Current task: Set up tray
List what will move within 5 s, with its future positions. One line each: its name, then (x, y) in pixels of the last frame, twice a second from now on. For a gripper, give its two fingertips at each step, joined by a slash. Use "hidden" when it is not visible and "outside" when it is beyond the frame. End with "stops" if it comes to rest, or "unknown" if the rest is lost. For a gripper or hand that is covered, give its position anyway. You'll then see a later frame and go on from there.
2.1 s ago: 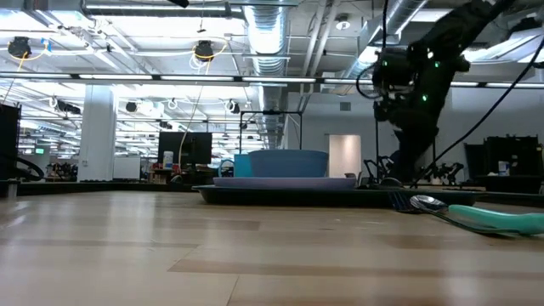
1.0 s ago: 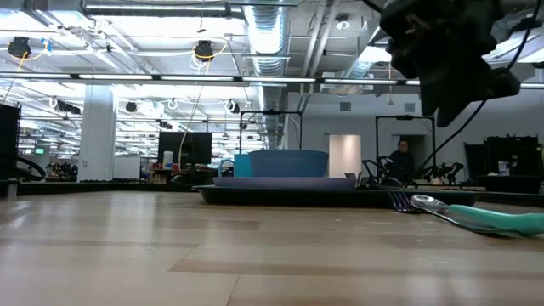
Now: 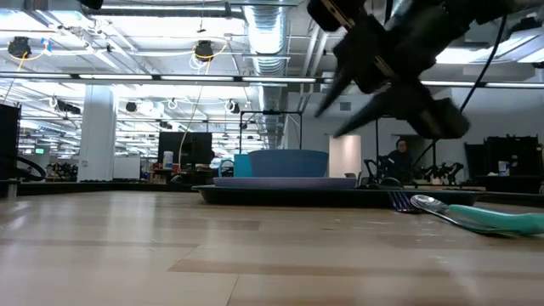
metal fork: (450, 217) (450, 217) (450, 217) (450, 217) (450, 217) (450, 217) (450, 217) (450, 217) (450, 217) (444, 217) (437, 217)
robot's right gripper: (319, 120)/(334, 136) (285, 95)/(296, 113) (312, 121)/(327, 139) (279, 115)/(292, 134) (302, 132)/(333, 165) (386, 146)/(412, 161) (401, 178)/(435, 190) (409, 183)/(439, 192) (400, 181)/(429, 190) (404, 197)/(432, 204) (403, 216)/(431, 222)

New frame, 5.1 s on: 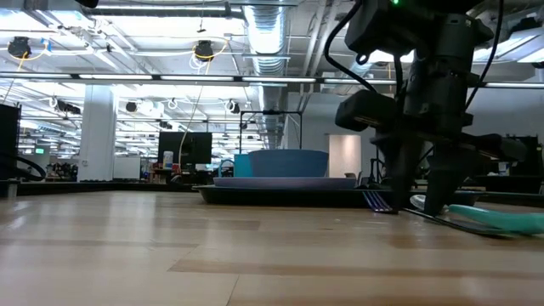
metal fork: (436, 217) (443, 217) (440, 217) (431, 210) (427, 191) (427, 169) (431, 145) (410, 162) (396, 182) (394, 188) (394, 187)
robot's right gripper: (404, 216)/(430, 222) (417, 220)/(428, 222) (422, 221)/(423, 222) (398, 208)/(399, 208) (408, 195)/(409, 195) (406, 171)/(406, 171) (411, 148)/(411, 148) (402, 164)/(402, 164) (394, 189)/(394, 189) (392, 198)/(392, 198) (390, 189)/(390, 189)

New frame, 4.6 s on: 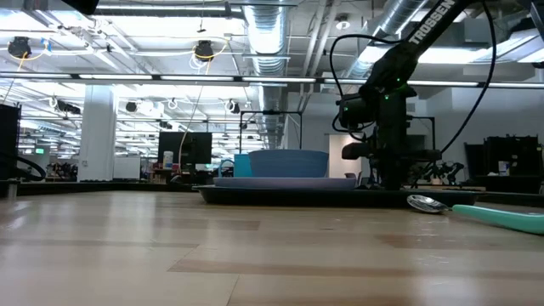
robot's right gripper: (392, 198)/(392, 198) (389, 187)/(389, 187) (391, 187)/(391, 187) (390, 187)/(390, 187) (396, 195)/(396, 195) (391, 196)/(393, 196) (389, 196)/(395, 196) (380, 184)/(393, 185) (395, 167)/(408, 165) (411, 162)/(424, 160) (439, 154)/(455, 155)

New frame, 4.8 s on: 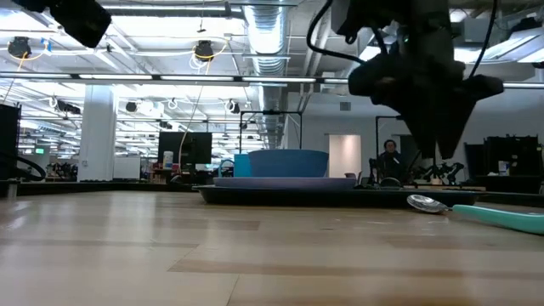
robot's left gripper: (102, 11)/outside outside outside outside outside outside outside stops
robot's right gripper: (429, 157)/(444, 157) (475, 145)/(487, 148) (429, 122)/(447, 130) (421, 125)/(443, 133) (431, 171)/(452, 171) (426, 174)/(446, 174) (423, 174)/(442, 174) (427, 181)/(446, 181) (438, 207)/(458, 207) (438, 207)/(458, 207) (429, 206)/(449, 206)

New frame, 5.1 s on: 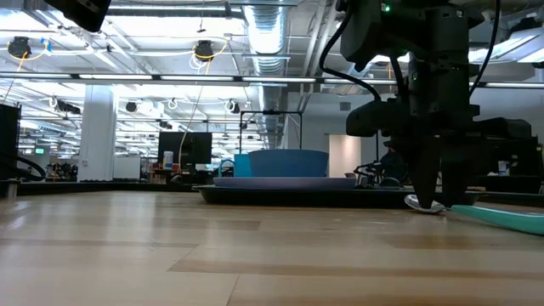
spoon with teal handle: (479, 214) (476, 215) (473, 215) (472, 215) (469, 212) (456, 205) (426, 196) (397, 188) (383, 187) stops
robot's left gripper: outside outside outside outside outside outside outside (80, 3)/outside (86, 6)/outside stops
robot's right gripper: (429, 206)/(449, 206) (445, 231)/(465, 229) (436, 224)/(457, 223) (435, 224)/(445, 223) (437, 224)/(442, 223) (414, 184)/(419, 185) (395, 162)/(398, 162) (379, 178)/(381, 178) (369, 189)/(371, 190) (370, 198)/(372, 198) (370, 196)/(372, 196)

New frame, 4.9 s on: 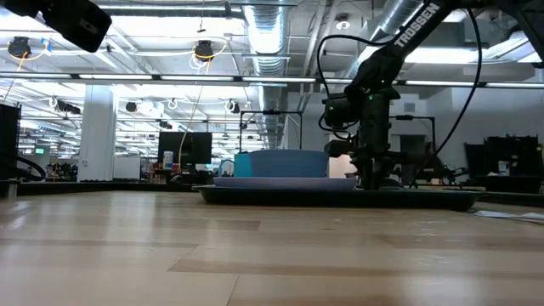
robot's left gripper: (84, 9)/outside (84, 10)/outside (84, 10)/outside (84, 10)/outside (84, 10)/outside (84, 10)/outside (84, 10)/outside (84, 10)/outside (83, 11)/outside (82, 13)/outside outside
robot's right gripper: (370, 196)/(372, 196) (371, 196)/(373, 196) (369, 196)/(373, 197) (368, 196)/(374, 197) (367, 196)/(374, 197) (368, 196)/(374, 197) (367, 196)/(374, 197) (361, 195)/(378, 196) (363, 179)/(377, 179) (400, 139)/(412, 136) (449, 109)/(464, 110)

